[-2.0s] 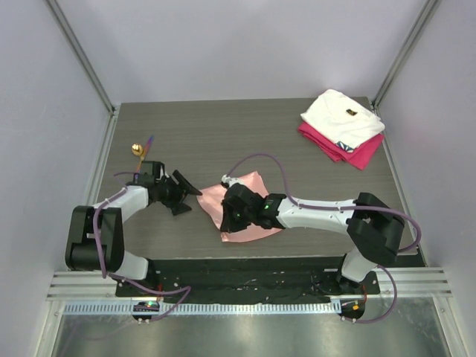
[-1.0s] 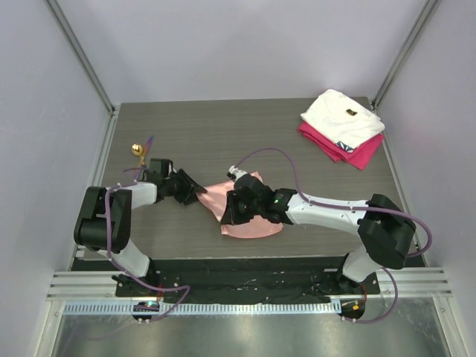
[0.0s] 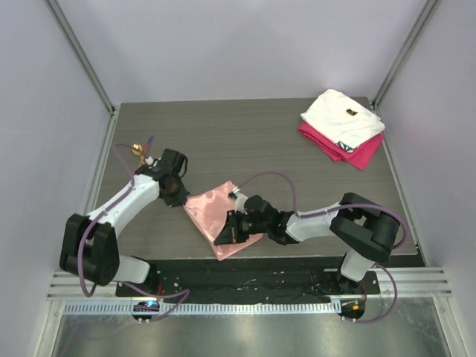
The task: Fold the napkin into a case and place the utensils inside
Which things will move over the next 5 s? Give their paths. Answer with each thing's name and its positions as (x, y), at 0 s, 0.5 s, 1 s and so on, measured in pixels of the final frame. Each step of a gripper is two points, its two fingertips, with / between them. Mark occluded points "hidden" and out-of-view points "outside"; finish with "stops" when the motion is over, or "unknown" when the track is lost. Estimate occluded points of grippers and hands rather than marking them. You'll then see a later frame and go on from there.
pink napkin: (222, 219) (234, 217) (237, 218) (218, 220) (212, 223) (220, 223) (220, 224) (219, 224) (219, 224) (221, 223) (223, 222)
robot's left gripper: (182, 203)/(182, 203) (201, 196)/(202, 196) (199, 195)/(200, 195) (176, 199)/(176, 198) (170, 201)/(171, 200) (186, 198)/(187, 197) (188, 191)/(189, 191) (188, 193)/(188, 193) (189, 193)/(189, 193) (193, 193)/(193, 193) (204, 191)/(205, 191)
robot's right gripper: (216, 243)/(216, 243) (231, 239)/(231, 239) (228, 239)/(228, 239) (197, 247)/(197, 247) (200, 246)/(200, 246) (210, 245)/(210, 245) (211, 238)/(217, 238) (206, 212)/(212, 212) (208, 197)/(208, 197) stops

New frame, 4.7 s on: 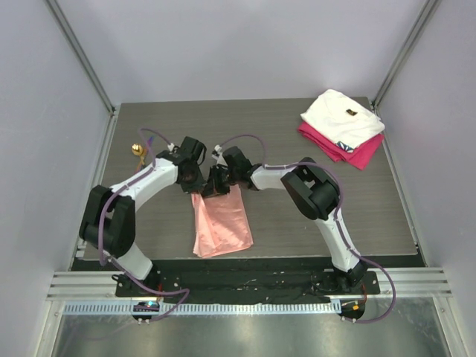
robot's left gripper: (200, 191)/(200, 191) (206, 189)/(207, 189) (209, 192)/(210, 192) (216, 195)/(216, 195) (217, 195)/(217, 195) (218, 193)/(219, 193) (221, 190)/(221, 189) (215, 189)/(226, 184) (204, 182)/(209, 180) (201, 188)/(202, 187) (204, 187)/(204, 187)
robot's right gripper: (201, 198)/(201, 198) (208, 201)/(210, 201) (217, 198)/(219, 199) (218, 197)/(219, 197) (224, 197)/(226, 197) (227, 200)/(229, 200) (230, 202)/(233, 202) (231, 203)/(238, 202) (224, 200)/(233, 199) (218, 192)/(225, 191) (223, 189)/(224, 189)

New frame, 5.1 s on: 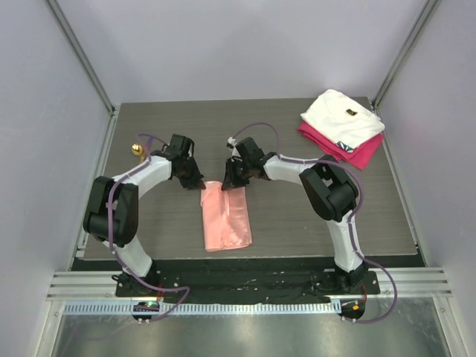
robot's left gripper: (204, 187)/(205, 187) (211, 188)/(211, 188) (211, 183)/(211, 183) (216, 183)/(216, 183) (216, 182)/(220, 179) (217, 206)/(227, 204) (218, 231)/(228, 232) (219, 234)/(225, 235) (221, 234)/(226, 235) (219, 235)/(224, 236) (221, 234)/(221, 234)
robot's right gripper: (224, 189)/(225, 189) (225, 186)/(225, 186) (226, 185)/(233, 185) (231, 197)/(237, 197) (232, 198)/(235, 198) (232, 208)/(237, 208) (242, 218)/(247, 218) (242, 218)/(247, 219) (241, 219)/(246, 219) (241, 222)/(246, 222) (232, 229)/(236, 229)

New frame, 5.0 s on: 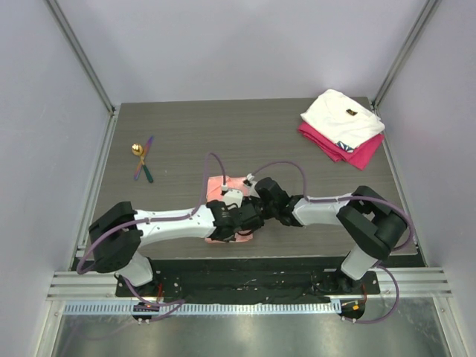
robot's left gripper: (221, 234)/(221, 234) (222, 236)/(222, 236) (224, 237)/(224, 237) (217, 225)/(221, 225) (213, 228)/(214, 227) (212, 236)/(213, 235) (212, 242)/(214, 242) (207, 230)/(211, 229) (191, 199)/(198, 195) (194, 196)/(200, 191) (175, 184)/(183, 174)
robot's right gripper: (232, 229)/(235, 229) (225, 233)/(225, 233) (226, 229)/(228, 229) (221, 229)/(225, 229) (217, 239)/(218, 239) (220, 241)/(221, 241) (220, 240)/(221, 240) (221, 234)/(223, 234) (219, 201)/(223, 201) (226, 192)/(227, 192) (222, 190)/(223, 190)

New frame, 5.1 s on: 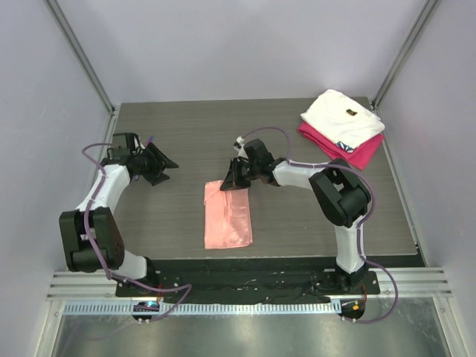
robot's left gripper: (169, 177)/(177, 166) (169, 183)/(178, 173) (204, 205)/(225, 200) (247, 221)/(269, 227) (243, 232)/(263, 237) (241, 236)/(246, 237) (239, 232)/(239, 232) stops
robot's right gripper: (221, 189)/(222, 189) (224, 193)/(224, 193) (241, 181)/(251, 183) (284, 193)/(304, 201) (286, 201)/(305, 208) (279, 203)/(292, 209) (253, 207)/(266, 213) (241, 202)/(252, 209) (238, 206)/(248, 213) (238, 206)/(247, 212) (242, 204)/(248, 209)

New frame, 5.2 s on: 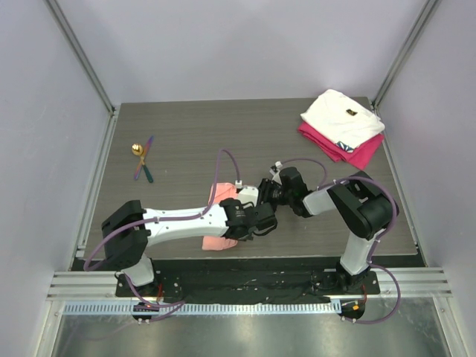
pink napkin: (228, 216) (229, 218) (230, 218) (228, 215) (226, 213) (230, 213) (235, 213) (240, 213) (240, 212) (236, 212) (234, 212)
robot's left gripper: (239, 232)/(239, 232) (232, 214)/(235, 213) (225, 198)/(225, 198) (231, 199)/(231, 199) (234, 198)/(234, 198) (224, 206)/(224, 206) (229, 218)/(229, 218) (233, 218)/(233, 218) (219, 200)/(219, 200) (224, 199)/(224, 198) (224, 200)/(224, 200)
robot's right gripper: (244, 205)/(247, 208) (246, 208)/(247, 208) (248, 207)/(248, 207) (243, 204)/(244, 204) (238, 201)/(239, 201) (239, 200)/(240, 200) (238, 198)/(238, 199) (238, 201)/(239, 201) (240, 197)/(240, 197) (234, 200)/(234, 200) (235, 197)/(236, 197)

